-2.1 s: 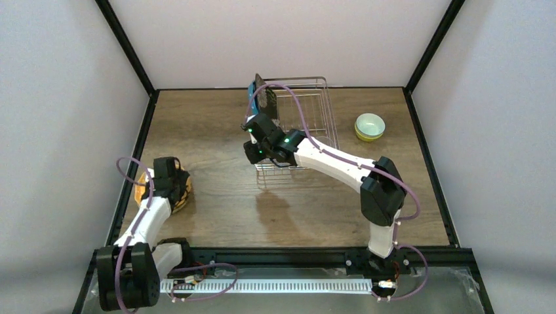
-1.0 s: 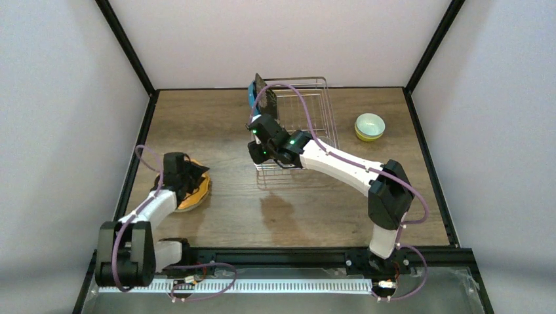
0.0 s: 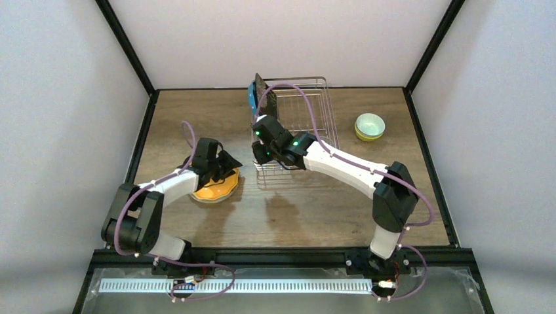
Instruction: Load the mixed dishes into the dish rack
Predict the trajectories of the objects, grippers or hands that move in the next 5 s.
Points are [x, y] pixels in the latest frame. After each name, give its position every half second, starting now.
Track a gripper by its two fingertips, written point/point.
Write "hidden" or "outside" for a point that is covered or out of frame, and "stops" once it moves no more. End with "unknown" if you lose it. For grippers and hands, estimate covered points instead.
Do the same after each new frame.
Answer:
left gripper: [242, 165]/[235, 173] [238, 147]/[230, 156] [204, 151]/[199, 160] [193, 165]/[190, 174] [192, 177]/[188, 186] [191, 184]/[188, 191] [191, 185]/[188, 193] [192, 184]/[189, 193] stops
right gripper: [257, 160]/[262, 163] [255, 154]/[260, 156] [247, 158]/[252, 161] [235, 167]/[240, 169] [231, 170]/[236, 172] [228, 163]/[233, 165] [228, 155]/[234, 157] [228, 153]/[234, 155] [228, 153]/[233, 155] [227, 156]/[233, 157] [226, 161]/[231, 162]

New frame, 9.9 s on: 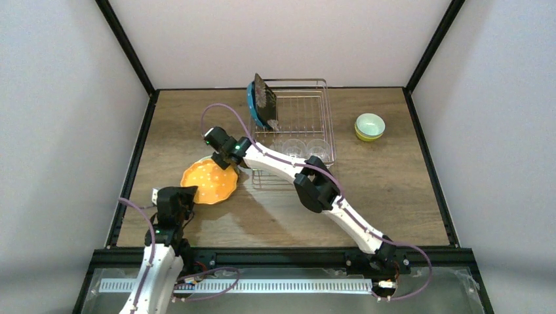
orange dotted plate: [209, 181] [208, 182] [205, 182] [202, 172] [201, 129] [220, 99] [268, 90] [278, 91] [277, 96] [276, 101] [274, 103]
left gripper: [198, 186]/[194, 194] [200, 185]/[195, 193] [198, 186]/[194, 193] [194, 176]/[191, 183] [192, 133]/[191, 140] [214, 102]/[213, 107] [272, 89]/[267, 91] [283, 91]/[278, 92] [283, 97]/[278, 97] [281, 101]/[276, 101] [279, 103]/[273, 103]
right gripper: [222, 168]/[227, 168] [220, 170]/[225, 170] [218, 173]/[223, 173] [224, 166]/[229, 166] [263, 126]/[268, 128] [296, 106]/[302, 108] [322, 115]/[328, 117] [325, 119]/[331, 121] [324, 121]/[330, 124] stops

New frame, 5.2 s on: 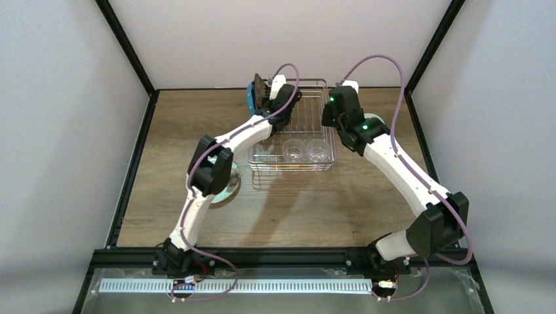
left gripper: [278, 104]/[273, 104] [280, 104]/[268, 104] [281, 102]/[269, 102] [267, 95]/[256, 98] [230, 117]/[223, 126] [204, 166]/[200, 177] [201, 177]/[198, 189] [194, 157]/[191, 169] [187, 141]/[185, 153] [192, 168]/[188, 180] [191, 173]/[187, 185]
right gripper: [322, 124]/[328, 126] [322, 124]/[328, 126] [324, 125]/[330, 127] [320, 124]/[326, 126] [288, 127]/[294, 128] [242, 141]/[247, 143] [222, 155]/[227, 155] [220, 156]/[225, 157] [224, 152]/[229, 153] stops

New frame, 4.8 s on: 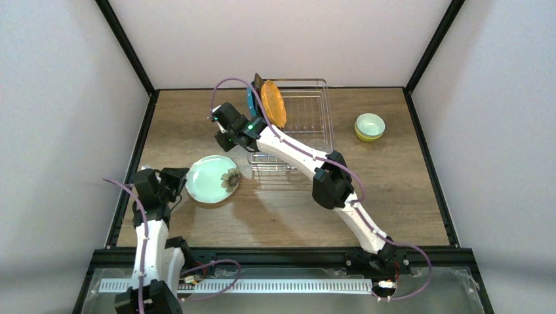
left gripper: [189, 168]/[186, 180] [193, 181]/[190, 192] [196, 190]/[193, 201] [197, 192]/[194, 204] [197, 189]/[195, 201] [198, 188]/[195, 200] [199, 185]/[194, 199] [198, 182]/[193, 195] [197, 176]/[192, 191] [200, 187]/[196, 193] [195, 184]/[192, 190]
right gripper: [224, 150]/[229, 151] [223, 152]/[228, 153] [223, 152]/[229, 153] [223, 153]/[228, 154] [224, 156]/[229, 157] [225, 159]/[230, 160] [223, 161]/[229, 161] [220, 164]/[225, 164] stops

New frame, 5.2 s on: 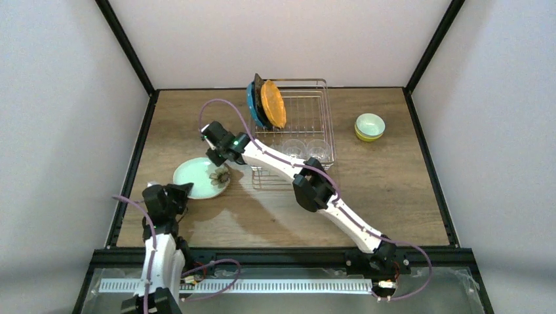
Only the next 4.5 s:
mint green flower plate: [202, 178] [185, 161] [183, 99] hidden hidden hidden hidden hidden hidden hidden
left gripper: [194, 183]/[190, 189] [178, 167]/[175, 173] [175, 104]/[174, 110] [214, 102]/[211, 106] [252, 99]/[248, 101] [290, 97]/[285, 97] [289, 99]/[284, 99] [289, 101]/[283, 101] stops
right gripper: [215, 165]/[221, 165] [213, 145]/[218, 146] [250, 110]/[255, 113] [280, 112]/[285, 114] [309, 114]/[315, 116] [339, 115]/[344, 118] stops

